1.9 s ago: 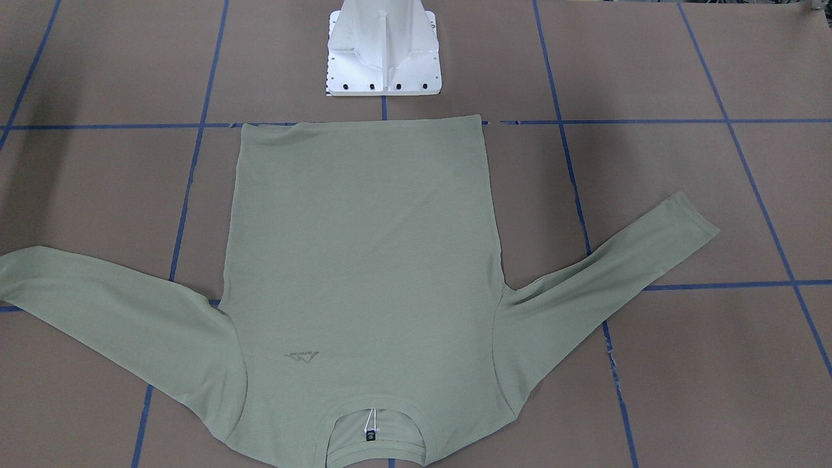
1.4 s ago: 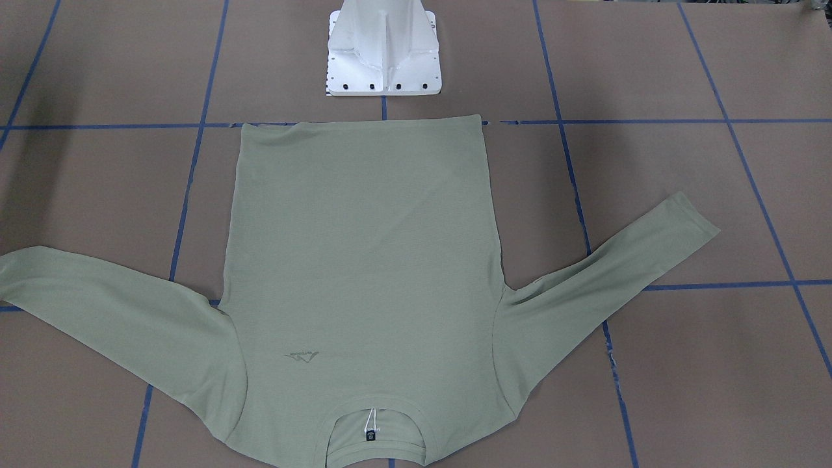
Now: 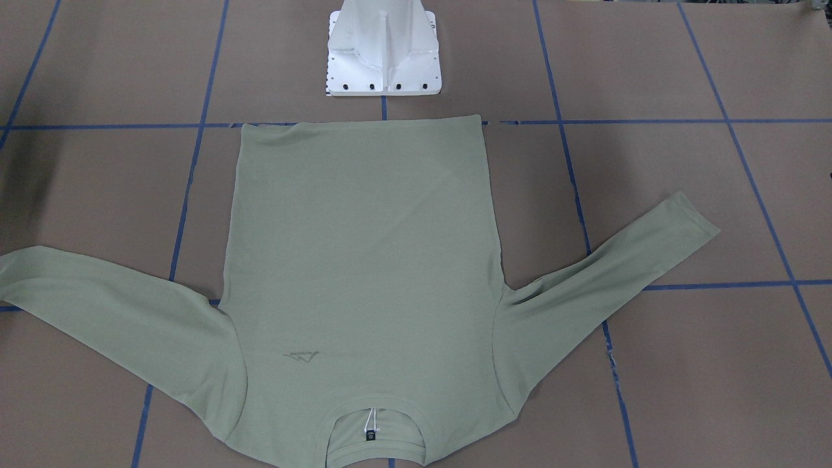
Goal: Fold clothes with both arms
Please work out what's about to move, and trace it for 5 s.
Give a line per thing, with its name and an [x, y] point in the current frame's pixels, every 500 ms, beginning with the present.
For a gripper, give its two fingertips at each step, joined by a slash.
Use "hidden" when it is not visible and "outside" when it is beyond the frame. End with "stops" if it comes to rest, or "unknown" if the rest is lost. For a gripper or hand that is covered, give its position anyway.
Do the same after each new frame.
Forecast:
robot's right gripper: outside outside outside [2, 274]/outside [10, 272]/outside [11, 272]/outside [10, 271]/outside [9, 270]/outside [10, 272]/outside [5, 273]/outside outside

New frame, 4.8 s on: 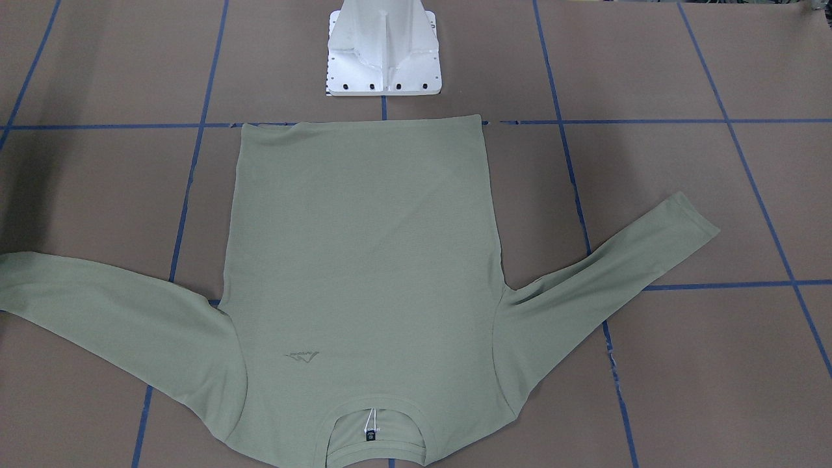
green long-sleeve shirt: [355, 300] [358, 300] [369, 299] [384, 297] [389, 296] stops
robot's right gripper: outside [8, 272]/[7, 272] [115, 285]/[114, 286] [258, 274]/[257, 275] [382, 261]/[381, 261] [422, 268]/[420, 269] [449, 278]/[448, 279] [521, 263]/[499, 274] [523, 257]/[475, 278] [488, 279]/[442, 292] [480, 296]/[435, 307]

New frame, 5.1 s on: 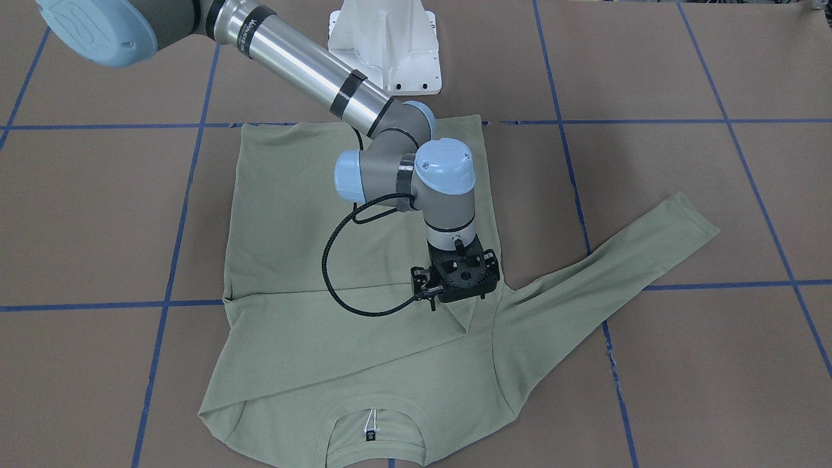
robot's left gripper: outside outside outside outside outside outside outside outside outside/[795, 222] [765, 213]/[727, 217] [714, 211]/[679, 219]
robot's right gripper: [481, 297]/[436, 308] [484, 298]/[440, 310] [494, 295]/[451, 308] [495, 295]/[453, 308] [493, 296]/[451, 308] [495, 295]/[453, 308] [529, 282]/[485, 298] [537, 276]/[489, 289] [465, 264]/[405, 269] [296, 260]/[229, 262] [181, 258]/[111, 265]

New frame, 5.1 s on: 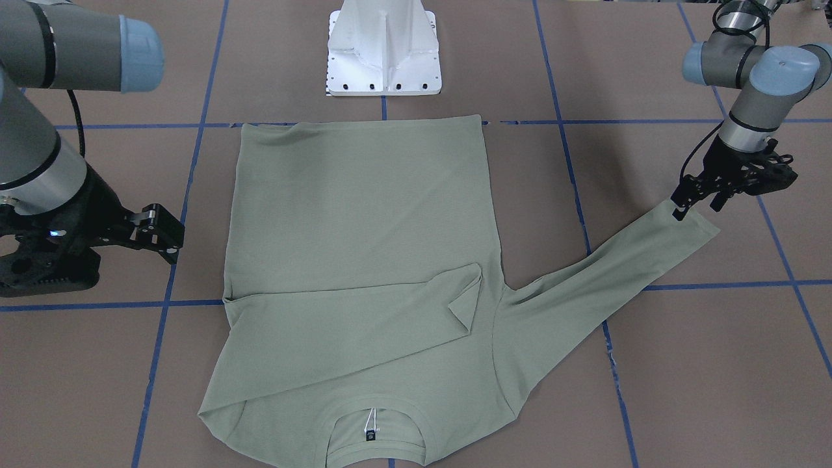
green long-sleeve shirt: [391, 296] [391, 296] [391, 296] [391, 296] [391, 296] [391, 296] [391, 296] [389, 296] [383, 296] [376, 296] [365, 295]
robot's left gripper: [712, 211]/[677, 219] [715, 209]/[680, 218] [715, 211]/[682, 220] [713, 213]/[684, 220] [701, 217]/[690, 220] [692, 217]/[692, 218] [677, 207]/[677, 207] [652, 199]/[651, 199] [623, 205]/[623, 205] [540, 206]/[540, 206] [393, 230]/[393, 230]
robot's right gripper: [173, 257]/[102, 265] [155, 253]/[85, 261] [158, 253]/[88, 261] [160, 252]/[90, 261] [162, 252]/[93, 260] [161, 252]/[91, 260] [156, 252]/[86, 261] [147, 255]/[77, 263] [139, 249]/[69, 256] [79, 227]/[9, 233] outside

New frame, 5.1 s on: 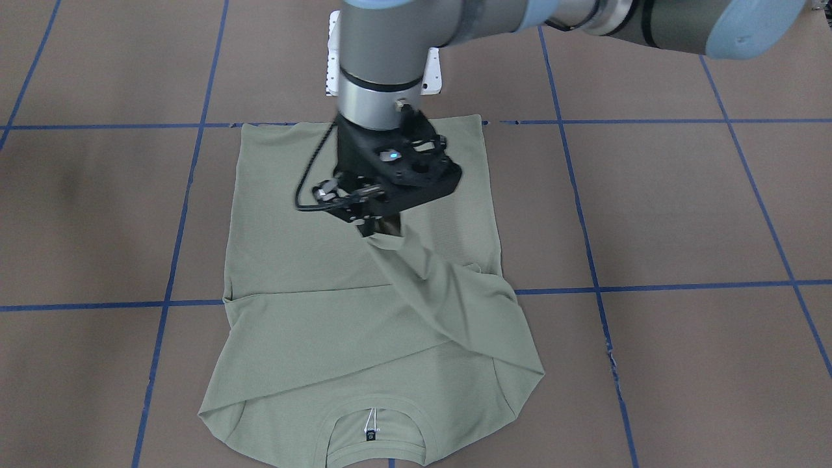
robot's left gripper: [369, 232]/[368, 232] [270, 248]/[269, 248] [248, 233]/[248, 234] [221, 237]/[198, 240] [248, 249]/[192, 255] [298, 241]/[244, 245] [426, 203]/[376, 200] [518, 161]/[470, 156] [542, 146]/[494, 141] [539, 141]/[491, 135] [538, 140]/[490, 133]
robot's right gripper: outside outside outside outside outside [7, 182]/outside [95, 185]/[43, 191] [182, 160]/[135, 163] [242, 133]/[201, 136] [264, 131]/[224, 135] [268, 132]/[229, 136]

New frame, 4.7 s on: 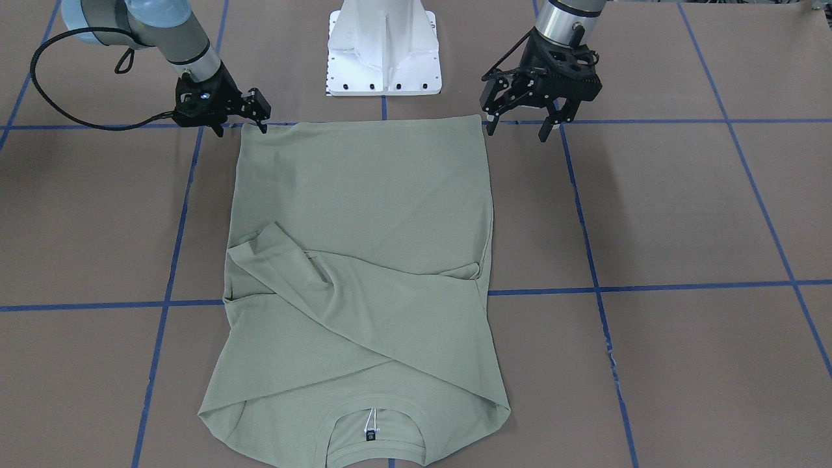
robot's left gripper: [538, 141]/[491, 134] [538, 139]/[489, 132] [537, 136]/[489, 129] [537, 135]/[489, 127] [537, 133]/[489, 125] [537, 136]/[489, 129] [504, 119]/[463, 119] [497, 118]/[458, 122] [496, 123]/[461, 127] [488, 124]/[464, 126] [484, 124]/[467, 126]
robot's right gripper: [267, 133]/[227, 136] [268, 131]/[230, 135] [267, 129]/[234, 132] [265, 128]/[239, 130] [256, 127]/[252, 127] [262, 121]/[260, 121] [268, 121]/[266, 121] [267, 124]/[265, 124] stops

